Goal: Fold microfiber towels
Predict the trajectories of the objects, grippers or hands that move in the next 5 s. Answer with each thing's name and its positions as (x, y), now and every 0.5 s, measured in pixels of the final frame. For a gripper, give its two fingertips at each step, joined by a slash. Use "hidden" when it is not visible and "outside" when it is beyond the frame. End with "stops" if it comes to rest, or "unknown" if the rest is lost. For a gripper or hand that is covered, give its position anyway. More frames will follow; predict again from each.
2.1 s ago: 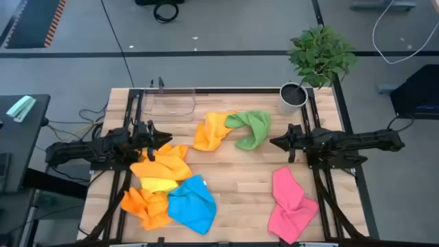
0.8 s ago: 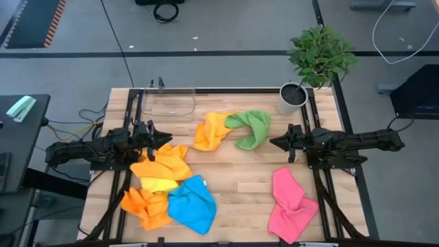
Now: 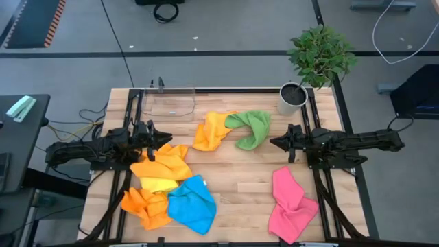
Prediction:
robot's left gripper: (173, 135)/(173, 138) (173, 136)/(173, 138) (173, 136)/(173, 136) (175, 141)/(175, 142) (187, 145)/(187, 146) (204, 149)/(204, 150) (225, 159)/(225, 160) (237, 148)/(238, 153) (235, 139)/(239, 145) (235, 141)/(238, 145) (246, 140)/(247, 141)
robot's right gripper: (269, 141)/(269, 141) (269, 141)/(269, 141) (270, 138)/(270, 138) (268, 129)/(268, 129) (245, 139)/(245, 139) (246, 158)/(246, 157) (266, 179)/(266, 178) (271, 182)/(271, 182) (267, 171)/(267, 171) (267, 171)/(267, 171) (270, 162)/(270, 161)

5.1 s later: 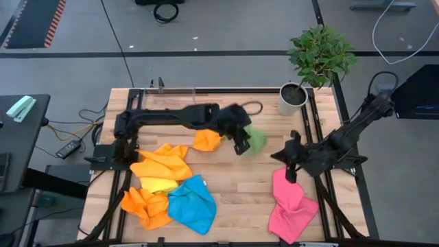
green microfiber towel: (250, 136) (241, 129) (232, 145) (225, 163) (224, 165) (224, 165) (227, 161) (239, 131) (243, 121) (237, 151) (240, 169)
robot's left gripper: (250, 134)/(250, 134) (242, 100)/(242, 101) (200, 169)/(200, 170) (191, 196)/(191, 197) (190, 197)/(190, 198) (191, 196)/(191, 196) (202, 183)/(202, 184) (223, 125)/(223, 125) (212, 109)/(212, 109) (201, 185)/(201, 185) (206, 194)/(206, 195)
robot's right gripper: (271, 155)/(272, 155) (272, 142)/(273, 141) (260, 159)/(260, 159) (236, 159)/(237, 157) (221, 156)/(226, 151) (221, 155)/(221, 154) (241, 155)/(241, 155) (267, 112)/(267, 112) (265, 111)/(265, 111) (258, 184)/(258, 184) (260, 210)/(260, 210)

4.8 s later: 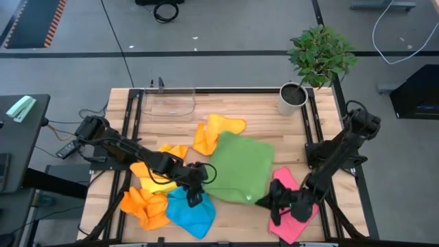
green microfiber towel: (239, 167) (242, 172) (243, 172) (243, 169) (243, 170) (243, 172) (243, 174) stops
robot's left gripper: (205, 192)/(205, 192) (211, 182)/(211, 182) (217, 158)/(218, 158) (217, 145)/(218, 148) (213, 158)/(215, 165) (219, 164)/(220, 168) (214, 174)/(215, 174) (222, 183)/(222, 184) (219, 158)/(219, 159) (216, 147)/(216, 147) (230, 127)/(232, 132)
robot's right gripper: (255, 204)/(255, 204) (263, 200)/(263, 200) (269, 174)/(269, 174) (270, 167)/(270, 167) (272, 163)/(272, 163) (275, 163)/(275, 163) (274, 164)/(275, 164) (261, 171)/(268, 169) (261, 189)/(261, 189) stops

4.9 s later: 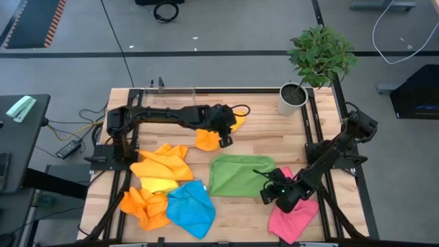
green microfiber towel: (241, 176) (241, 176) (241, 176) (241, 176) (241, 176) (242, 174) (238, 166) (232, 165) (233, 164) (237, 158) (237, 157)
light orange microfiber towel: (217, 129) (209, 134) (173, 152) (165, 150) (161, 150) stops
orange microfiber towel: (163, 164) (163, 164) (153, 172) (151, 174) stops
robot's left gripper: (231, 127)/(232, 131) (210, 135)/(210, 136) (169, 161)/(169, 161) (160, 154)/(161, 156) (204, 155)/(204, 157) (217, 166)/(217, 166) (206, 172)/(206, 172) (208, 154)/(208, 154) (206, 162)/(206, 162) (219, 181)/(220, 181) (219, 165)/(220, 166)
robot's right gripper: (264, 191)/(264, 191) (262, 191)/(263, 191) (261, 189)/(261, 189) (257, 189)/(257, 188) (262, 186)/(262, 186) (260, 174)/(261, 173) (255, 148)/(255, 147) (247, 155)/(247, 155) (250, 167)/(251, 167) (252, 139)/(252, 139) (249, 162)/(249, 162)

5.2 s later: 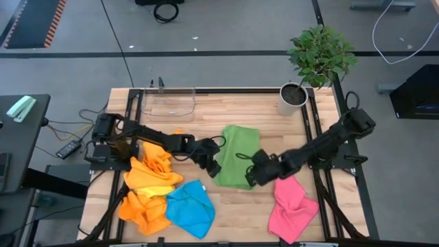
green microfiber towel: (237, 157) (238, 157) (238, 157) (238, 157) (239, 156) (239, 158) (238, 159) (236, 161) (235, 163) (233, 165) (232, 167)
robot's left gripper: (219, 172)/(220, 173) (217, 177)/(221, 180) (218, 178)/(222, 180) (219, 178)/(222, 179) (224, 176)/(225, 176) (225, 179)/(225, 179) (220, 182)/(220, 182) (216, 184)/(216, 185) (213, 186)/(213, 186) (209, 189)/(210, 189) (215, 171)/(217, 174)
robot's right gripper: (252, 170)/(252, 170) (253, 172)/(253, 171) (253, 171)/(253, 171) (253, 171)/(254, 171) (254, 171)/(254, 171) (254, 172)/(254, 172) (252, 180)/(253, 179) (253, 186)/(253, 186) (252, 190)/(252, 190) (250, 194)/(250, 193) (251, 194)/(252, 194)

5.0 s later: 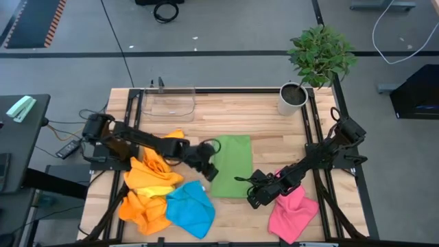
robot's left gripper: (215, 169)/(218, 171) (220, 152)/(220, 152) (214, 147)/(214, 148) (216, 149)/(217, 150) (213, 155)/(214, 156) (217, 151)/(217, 151) (213, 161)/(213, 162) (216, 155)/(216, 156) (210, 158)/(210, 159) (210, 154)/(211, 155) (205, 150)/(206, 151)
robot's right gripper: (252, 194)/(252, 194) (251, 192)/(251, 192) (251, 192)/(252, 191) (245, 191)/(246, 191) (244, 184)/(244, 183) (244, 184)/(245, 184) (243, 183)/(244, 182) (241, 178)/(241, 178) (238, 163)/(238, 163) (236, 155)/(236, 155) (241, 147)/(241, 147)

